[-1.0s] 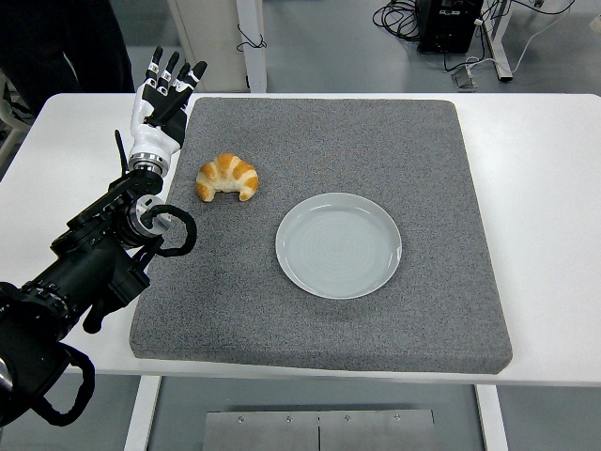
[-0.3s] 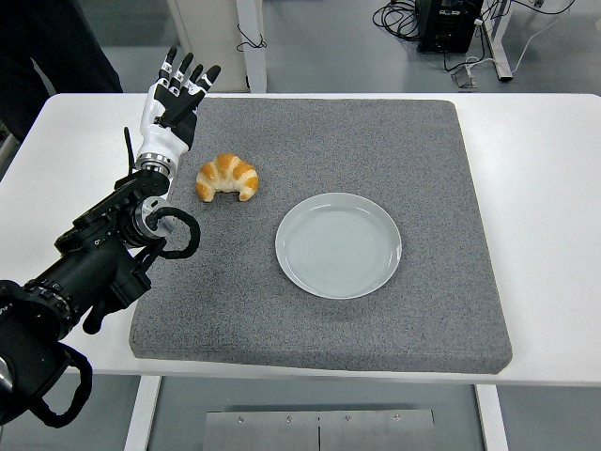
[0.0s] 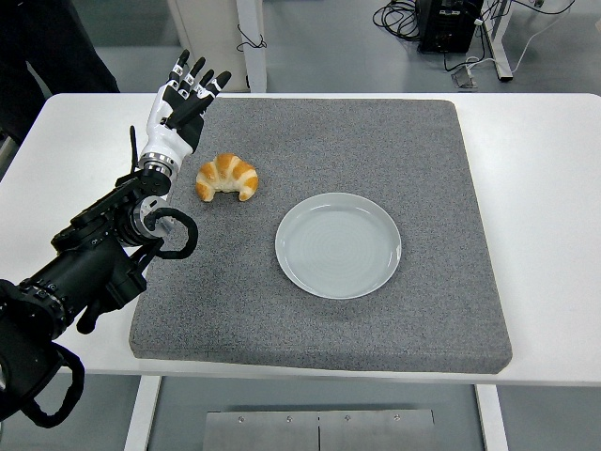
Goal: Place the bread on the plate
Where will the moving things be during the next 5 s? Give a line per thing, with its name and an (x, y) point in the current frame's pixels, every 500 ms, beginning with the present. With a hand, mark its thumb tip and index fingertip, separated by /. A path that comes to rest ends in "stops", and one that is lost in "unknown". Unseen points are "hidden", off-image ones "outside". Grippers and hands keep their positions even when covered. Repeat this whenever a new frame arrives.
croissant: (227, 178) (227, 178) (227, 178) (227, 178) (227, 178) (227, 178) (227, 178) (227, 178) (227, 177) (231, 162) (224, 99)
black and white robot hand: (229, 73)/(187, 52) (237, 79)/(198, 43) (238, 99)/(209, 33) (231, 140)/(226, 59) (222, 175)/(234, 94) (227, 189)/(247, 111) (225, 194)/(246, 119) (237, 207)/(258, 136) (239, 198)/(260, 155) (242, 178)/(259, 149) (237, 114)/(253, 83)

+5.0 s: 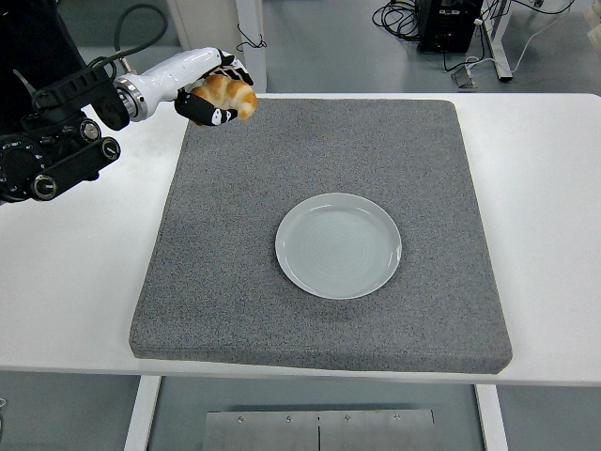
croissant: (224, 99) (275, 94) (323, 120) (332, 137) (346, 162) (352, 191) (343, 224) (338, 238) stops
black and white robot hand: (237, 114)/(253, 83) (286, 112)/(307, 80) (333, 140)/(358, 109) (342, 156)/(368, 127) (355, 181)/(382, 152) (360, 210)/(387, 185) (350, 241)/(378, 218) (344, 254)/(372, 231) (340, 259)/(389, 194) (320, 200)/(359, 105) (299, 126)/(304, 27)

